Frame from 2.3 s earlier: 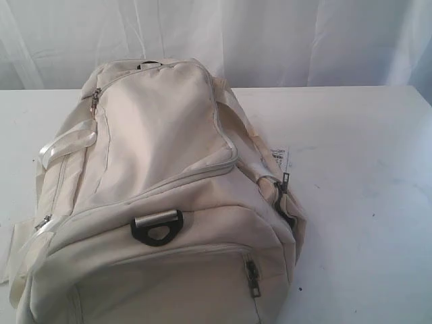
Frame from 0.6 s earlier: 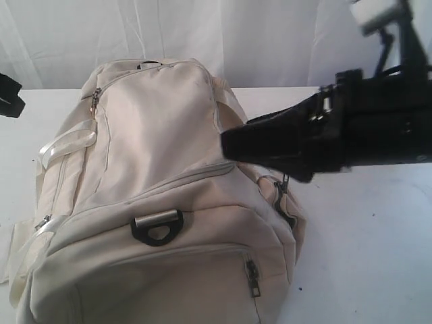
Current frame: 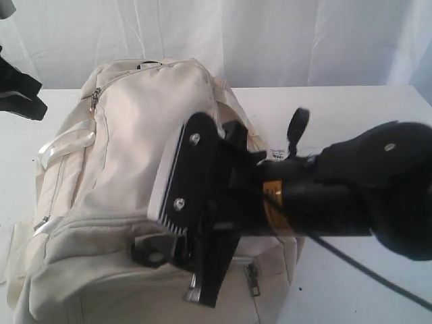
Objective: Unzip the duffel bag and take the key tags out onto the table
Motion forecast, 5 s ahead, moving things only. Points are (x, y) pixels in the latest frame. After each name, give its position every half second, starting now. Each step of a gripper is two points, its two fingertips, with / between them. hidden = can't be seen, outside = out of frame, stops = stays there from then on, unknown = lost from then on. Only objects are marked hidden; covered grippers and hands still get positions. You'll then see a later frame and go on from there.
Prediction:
cream duffel bag: (161, 204) (206, 205) (245, 207) (254, 210) (243, 212) (206, 214) (186, 221) stops
robot's left gripper: (55, 91)/(57, 91) (54, 86)/(57, 86) (68, 84)/(82, 83) (114, 99)/(142, 90) (116, 101)/(121, 99) (43, 117)/(49, 113) outside/(5, 145) outside outside/(9, 140) outside/(1, 166) outside/(1, 158)
robot's right gripper: (147, 244)/(166, 179) (208, 188)/(211, 184) (369, 141)/(375, 135) (342, 202)/(404, 187) (334, 228)/(397, 225) (308, 243)/(371, 238) (321, 241)/(353, 231) (301, 190)/(336, 174) (108, 205)/(155, 181) (33, 269)/(72, 237) (39, 272)/(68, 240)

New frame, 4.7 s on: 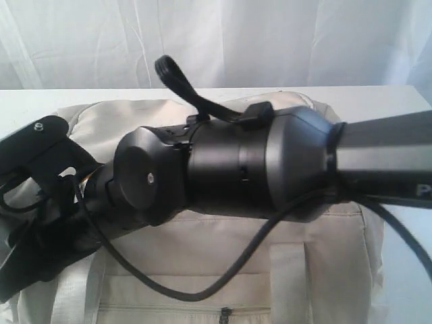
cream duffel bag: (184, 223) (184, 223) (184, 222) (188, 221) (189, 220) (189, 217) (190, 213) (206, 215) (210, 217) stops
robot's left gripper: outside/(2, 166) outside/(1, 156) outside/(1, 155) outside/(6, 161) (8, 166)/(16, 165) outside outside outside outside/(33, 73) (126, 49)/(153, 39) (180, 84)/(190, 82)
robot's right gripper: (20, 259)/(57, 228) (47, 262)/(62, 246) (43, 221)/(44, 220) (61, 109)/(62, 108) (111, 69)/(112, 68) (197, 67)/(198, 67) (291, 73)/(292, 73) (372, 60)/(373, 60) (376, 79)/(377, 78) (371, 79)/(372, 78) (371, 78)/(372, 78)

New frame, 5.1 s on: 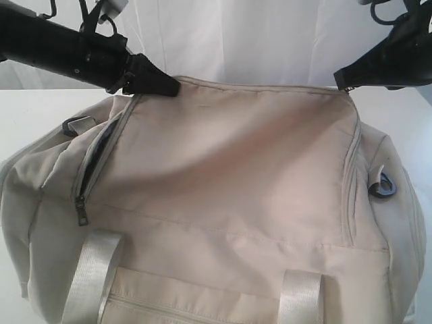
cream duffel bag: (213, 216) (208, 209) (208, 217) (208, 228) (208, 228) (207, 226) (202, 221) (191, 211) (188, 202) stops
robot's left gripper: (184, 83)/(187, 83) (141, 73)/(144, 72) (131, 77)/(134, 76) (148, 55)/(168, 62) (281, 104)/(282, 148) (328, 122)/(326, 151) (301, 101)/(302, 105) (255, 77)/(257, 80) (237, 65)/(239, 68) stops
robot's right gripper: (371, 78)/(372, 78) (364, 88)/(365, 88) (366, 124)/(367, 124) (369, 193)/(370, 192) (375, 196)/(376, 195) (376, 197)/(377, 197) (337, 167)/(338, 166) (297, 127)/(298, 126) (348, 164)/(348, 164) (288, 105)/(303, 102) (237, 104)/(262, 98)

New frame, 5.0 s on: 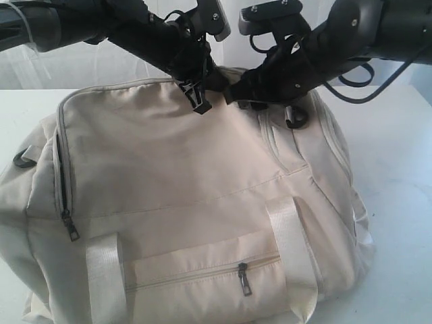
cream duffel bag: (188, 200) (188, 200) (188, 200) (188, 201) (180, 198) stops
robot's left gripper: (236, 66)/(237, 69) (236, 67)/(237, 70) (236, 66)/(237, 69) (240, 69)/(242, 72) (220, 63)/(222, 65) stops
robot's right gripper: (237, 104)/(262, 98) (245, 101)/(251, 99) (270, 104)/(275, 102) (300, 98)/(305, 96) (312, 99)/(313, 99) (232, 107)/(249, 106) (223, 98)/(236, 99) (244, 102)/(246, 101) (267, 114)/(268, 114) (263, 112)/(269, 110) (247, 111)/(266, 107)

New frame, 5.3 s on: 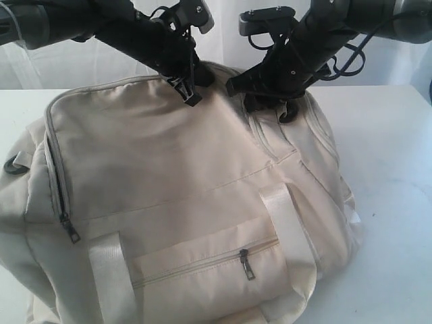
robot's left gripper: (220, 62)/(222, 65) (220, 63)/(222, 66) (220, 63)/(222, 65) (225, 69)/(227, 72) (222, 59)/(234, 78) (261, 71)/(272, 98) (268, 80)/(269, 84) (245, 66)/(247, 69) (230, 50)/(232, 53) (228, 51)/(231, 54) (228, 44)/(230, 47)
robot's right gripper: (244, 109)/(265, 105) (239, 112)/(265, 109) (250, 100)/(268, 96) (261, 134)/(279, 130) (269, 117)/(288, 111) (269, 101)/(288, 95) (271, 94)/(290, 88) (256, 118)/(275, 114) (261, 135)/(280, 132) (299, 172)/(320, 166) (303, 178)/(336, 169)

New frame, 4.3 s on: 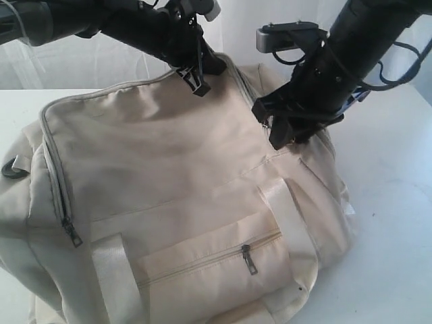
cream duffel bag: (177, 194) (176, 193) (176, 191) (179, 197) (184, 205) (186, 209) stops
robot's left gripper: (228, 50)/(230, 53) (230, 52)/(232, 55) (227, 43)/(229, 46) (262, 77)/(265, 81) (238, 90)/(257, 120) (307, 141)/(311, 145) outside (291, 119)/(354, 194) (177, 151)/(180, 153) (165, 232)/(168, 234) (65, 142)/(102, 161)
robot's right gripper: (271, 147)/(291, 142) (311, 181)/(332, 174) (295, 126)/(348, 117) (310, 114)/(367, 108) (314, 111)/(370, 106) (323, 105)/(357, 101) (325, 112)/(360, 108) (325, 111)/(360, 107) (325, 112)/(359, 108) (318, 112)/(351, 109) (279, 130)/(326, 124)

